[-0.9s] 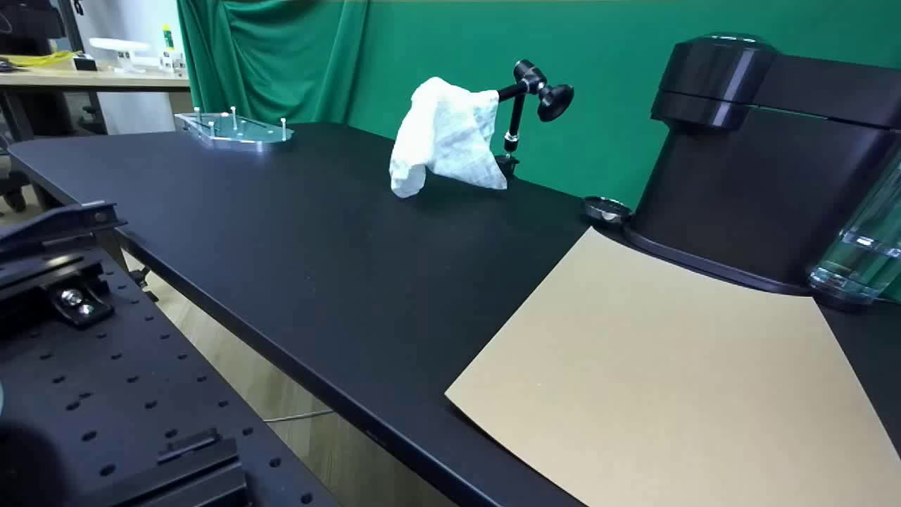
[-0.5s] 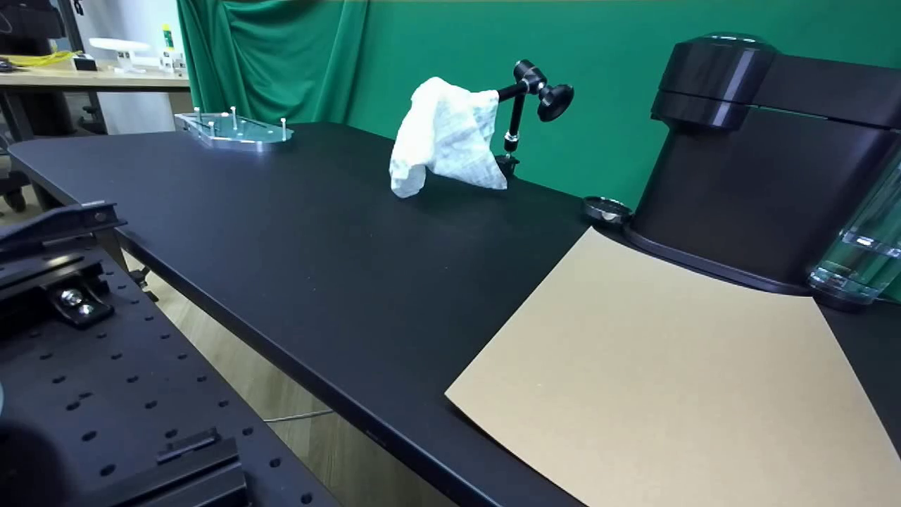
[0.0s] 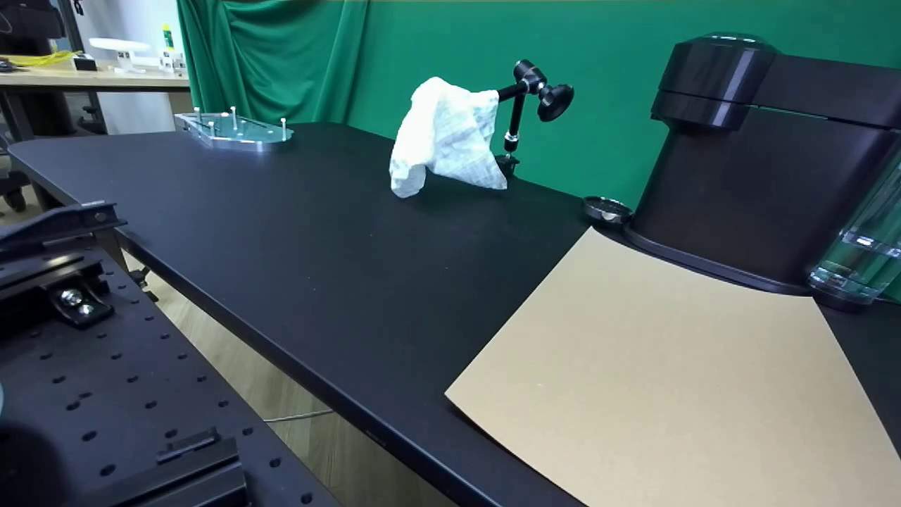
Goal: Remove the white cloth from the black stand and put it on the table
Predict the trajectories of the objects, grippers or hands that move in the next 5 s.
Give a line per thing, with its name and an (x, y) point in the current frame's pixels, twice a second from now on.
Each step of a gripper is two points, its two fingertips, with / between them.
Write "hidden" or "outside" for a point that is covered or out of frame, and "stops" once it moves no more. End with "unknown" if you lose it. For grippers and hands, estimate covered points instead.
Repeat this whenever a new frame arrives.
black robot gripper: outside outside outside outside (422, 0)/(494, 7) (438, 40)/(501, 49) (433, 60)/(488, 72) (435, 77)/(476, 88) (447, 88)/(464, 95) (454, 88)/(459, 93) (451, 64)/(455, 70)

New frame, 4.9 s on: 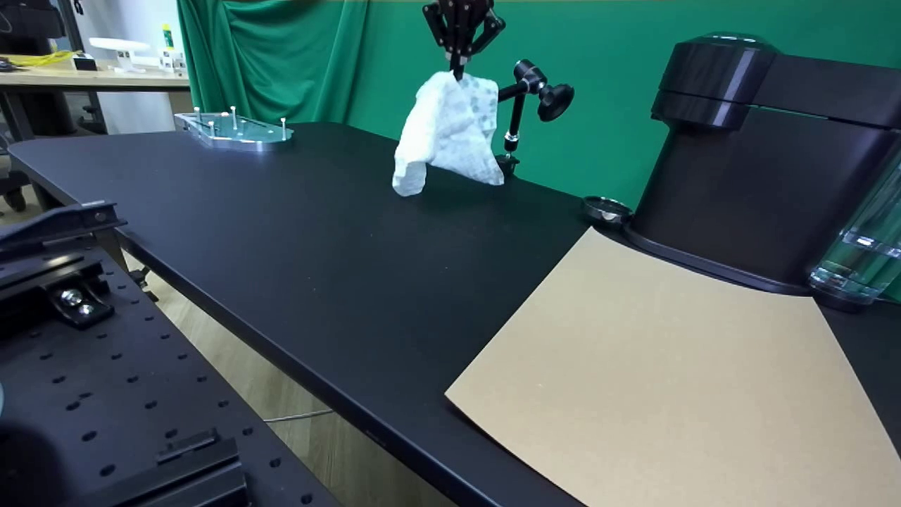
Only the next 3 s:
white cloth: (449, 132) (423, 109) (428, 155) (436, 206) (438, 242) (436, 255) (436, 255)
black robot gripper: (455, 75)/(459, 80) (440, 35)/(444, 41) (447, 65)/(454, 70) (456, 99)/(465, 104) (455, 124)/(479, 135) (455, 131)/(509, 144) (463, 130)/(535, 135)

